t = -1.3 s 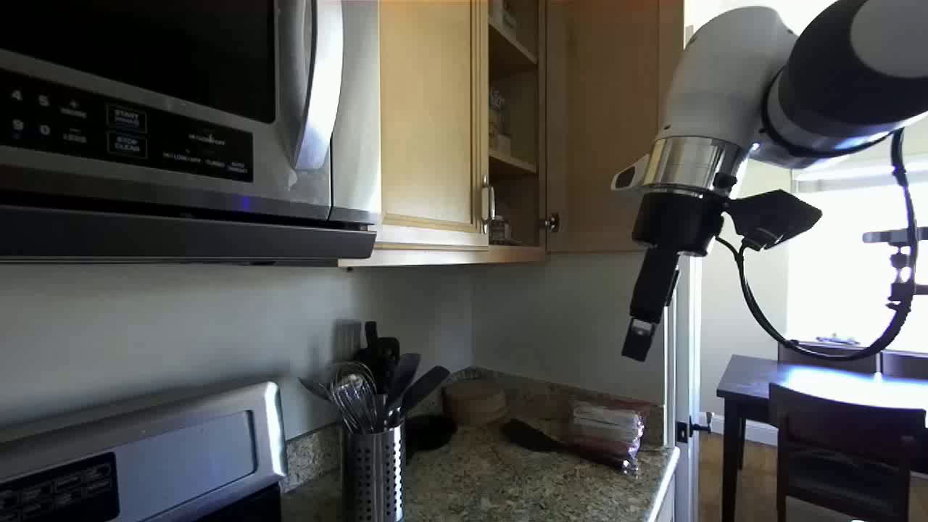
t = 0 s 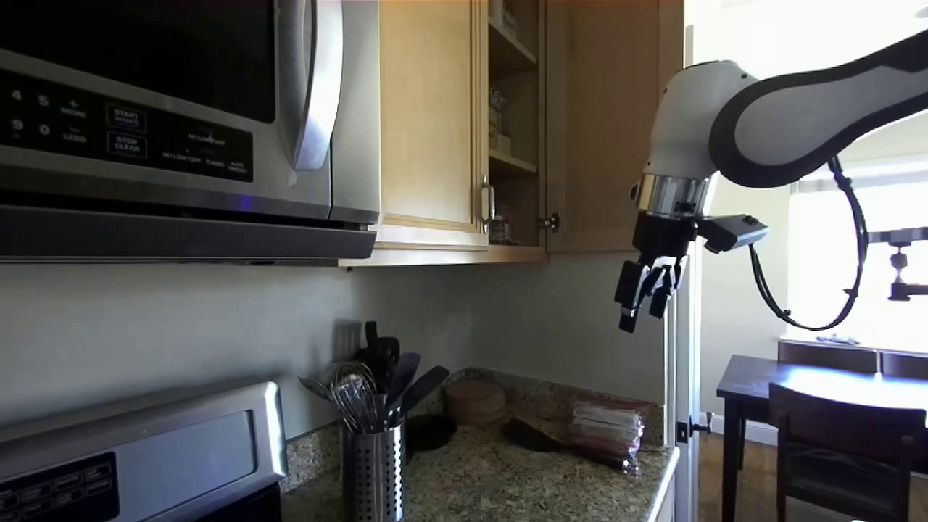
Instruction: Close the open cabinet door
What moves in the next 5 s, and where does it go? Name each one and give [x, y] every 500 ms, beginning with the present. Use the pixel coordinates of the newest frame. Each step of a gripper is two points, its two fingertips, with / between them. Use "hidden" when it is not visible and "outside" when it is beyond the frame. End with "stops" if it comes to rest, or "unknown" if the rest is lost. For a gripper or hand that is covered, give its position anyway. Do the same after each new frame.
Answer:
wooden cabinet door: [615, 125] [615, 125] [615, 125] [615, 125] [615, 125] [615, 125] [615, 125] [615, 125] [615, 125] [596, 125] [578, 125]
gripper: [652, 316]/[626, 329] [670, 297]/[638, 310] [669, 297]/[637, 310] [675, 279]/[640, 290] [683, 244]/[646, 254] [692, 227]/[656, 241] [698, 230]/[662, 243] [688, 234]/[652, 240] [675, 238]/[642, 240] [672, 241]/[640, 240] [630, 241]/[601, 237]

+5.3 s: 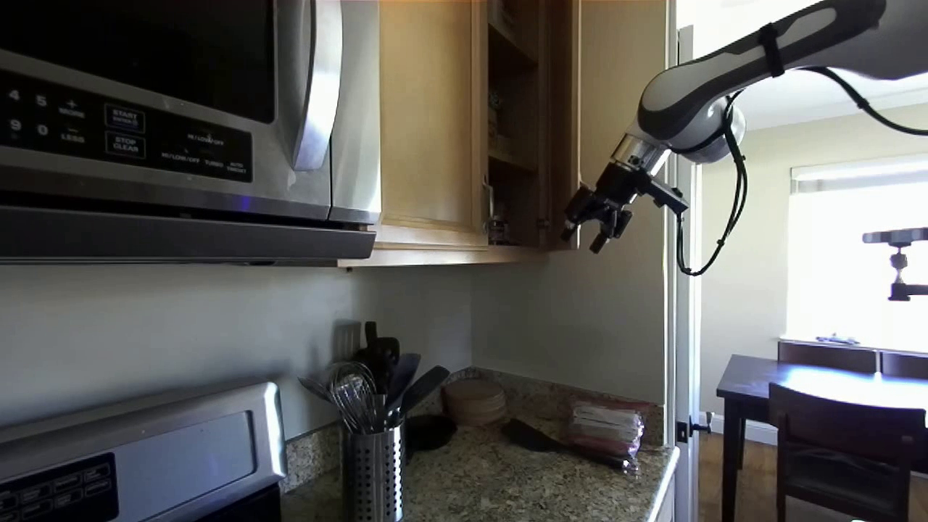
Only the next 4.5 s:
wooden cabinet door: [566, 125] [552, 125] [547, 125] [541, 125] [535, 125] [526, 125] [518, 125] stops
gripper: [592, 251]/[565, 241] [585, 264]/[561, 254] [591, 263]/[577, 258] [572, 247]/[572, 246] [547, 239]/[546, 238] [526, 237]/[525, 236] [510, 239]/[509, 239] [534, 254]/[533, 254] [570, 303]/[564, 302] [615, 327]/[590, 330]

